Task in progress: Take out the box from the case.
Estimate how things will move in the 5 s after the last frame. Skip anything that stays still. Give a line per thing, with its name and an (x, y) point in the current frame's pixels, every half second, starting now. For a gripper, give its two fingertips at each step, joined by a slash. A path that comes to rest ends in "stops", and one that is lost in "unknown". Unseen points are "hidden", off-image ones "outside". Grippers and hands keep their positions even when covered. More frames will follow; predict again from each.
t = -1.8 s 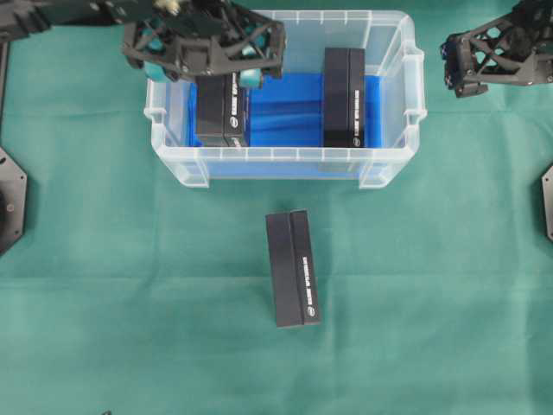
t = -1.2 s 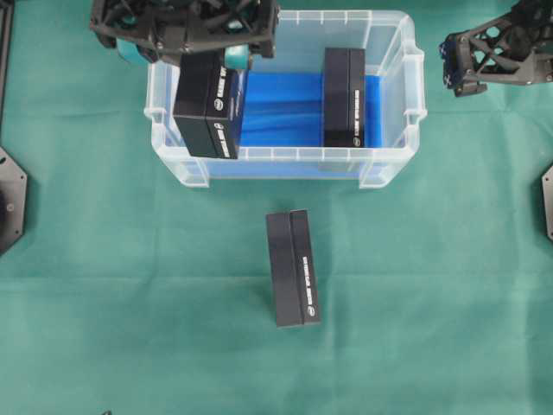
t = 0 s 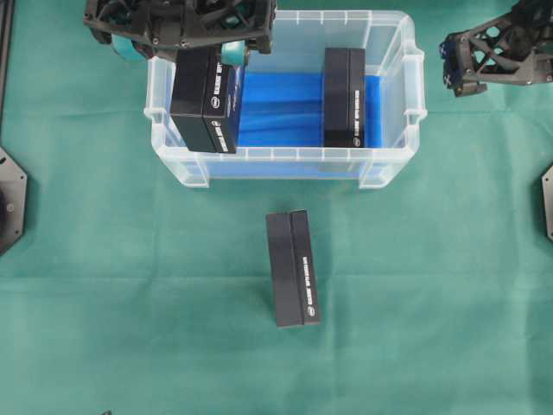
black cardboard box: (208, 91) (208, 89) (212, 111) (211, 145) (191, 223) (180, 236) (191, 258) (196, 265) (200, 273) (202, 276) (202, 277)
left gripper: (173, 57)/(235, 58) (173, 56)/(235, 57) (176, 82)/(239, 84) (176, 123)/(239, 125) (161, 223)/(223, 223) (154, 238)/(213, 238) (168, 261)/(220, 263) (172, 268)/(222, 269) (177, 274)/(225, 276) (175, 276)/(228, 277) (168, 274)/(231, 276)

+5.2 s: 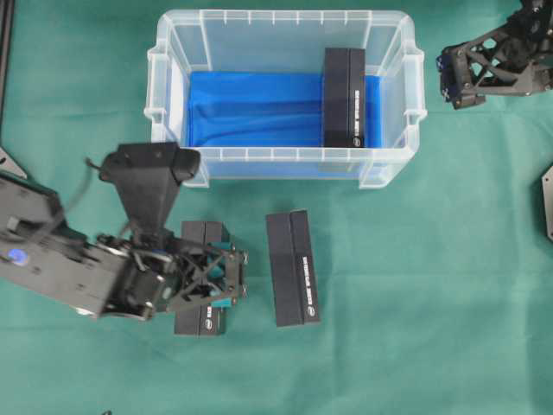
left gripper: (166, 273)/(232, 275) (132, 259)/(203, 261) (69, 244)/(139, 245) (12, 192)/(76, 195) (2, 107)/(64, 111) (2, 65)/(63, 69) (3, 56)/(64, 59) (3, 55)/(64, 59) (4, 57)/(65, 61) stops
right gripper: (442, 76)/(503, 73) (443, 77)/(504, 73) (445, 78)/(505, 74) (447, 78)/(507, 74) (448, 78)/(507, 74) (442, 77)/(502, 74) (432, 75)/(492, 73) (363, 74)/(427, 72) (306, 80)/(378, 78) (301, 81)/(377, 79) (301, 80)/(377, 77)

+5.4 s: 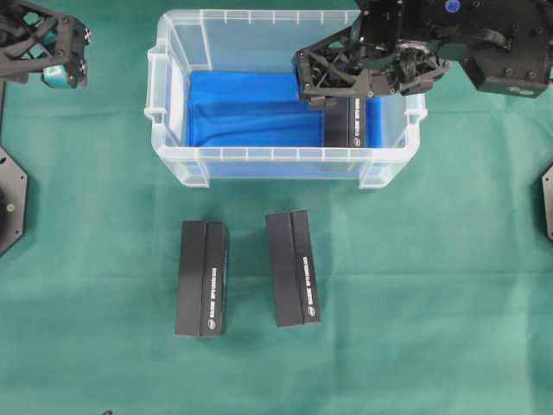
black cardboard box: (344, 100) (344, 100) (344, 100) (344, 100) (344, 100) (344, 100) (346, 100) (345, 100) (341, 99) (352, 91) (354, 84)
right gripper: (301, 79)/(377, 76) (301, 79)/(377, 76) (301, 80)/(377, 77) (301, 83)/(377, 81) (302, 86)/(376, 84) (306, 88)/(374, 85) (319, 87)/(370, 85) (321, 86)/(368, 85) (318, 80)/(365, 78) (326, 59)/(377, 57) (327, 44)/(381, 43)

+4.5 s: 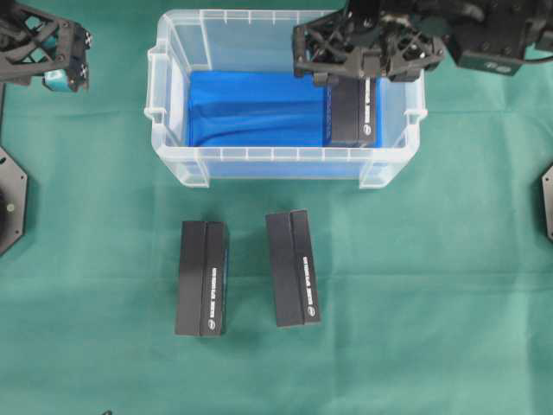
black cardboard box: (352, 92) (353, 84) (357, 80) (361, 75) (363, 73) (363, 73) (364, 76) (370, 100) (373, 164) (376, 227) (374, 261)
right gripper: (326, 61)/(377, 59) (327, 45)/(381, 43) (329, 38)/(386, 37) (332, 31)/(391, 30) (334, 28)/(393, 26) (334, 28)/(393, 26) (334, 31)/(394, 29) (338, 60)/(401, 59) (340, 138)/(404, 137) (341, 216)/(407, 215) (342, 256)/(405, 255)

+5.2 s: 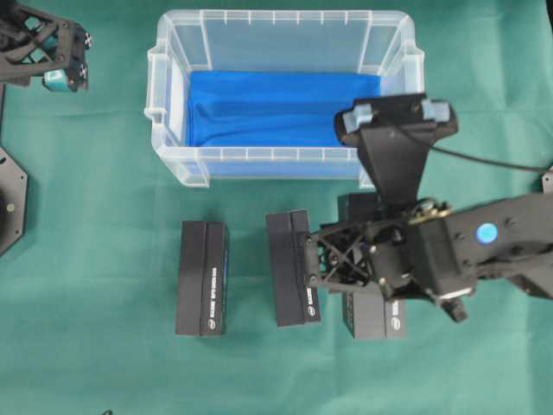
black cardboard box: (372, 265) (374, 270) (373, 276) (368, 280) stops
right gripper: (341, 261)/(402, 259) (348, 266)/(400, 264) (350, 271)/(396, 270) (343, 276)/(392, 275) (339, 277)/(396, 275) (332, 270)/(401, 268) (331, 257)/(408, 256) (351, 249)/(431, 247) (390, 222)/(467, 220) (420, 166)/(490, 162) (451, 109)/(512, 105)

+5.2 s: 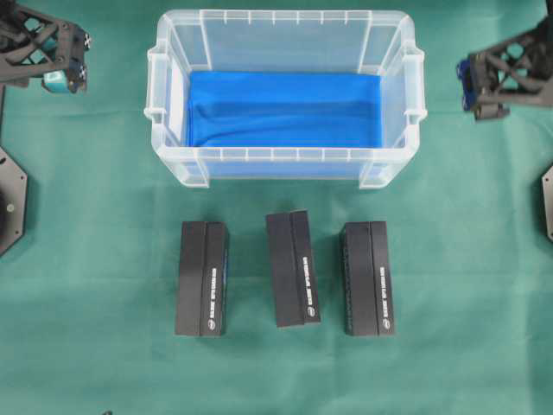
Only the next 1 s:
right gripper: (463, 85)/(522, 81) (464, 55)/(523, 51) (464, 43)/(524, 40)

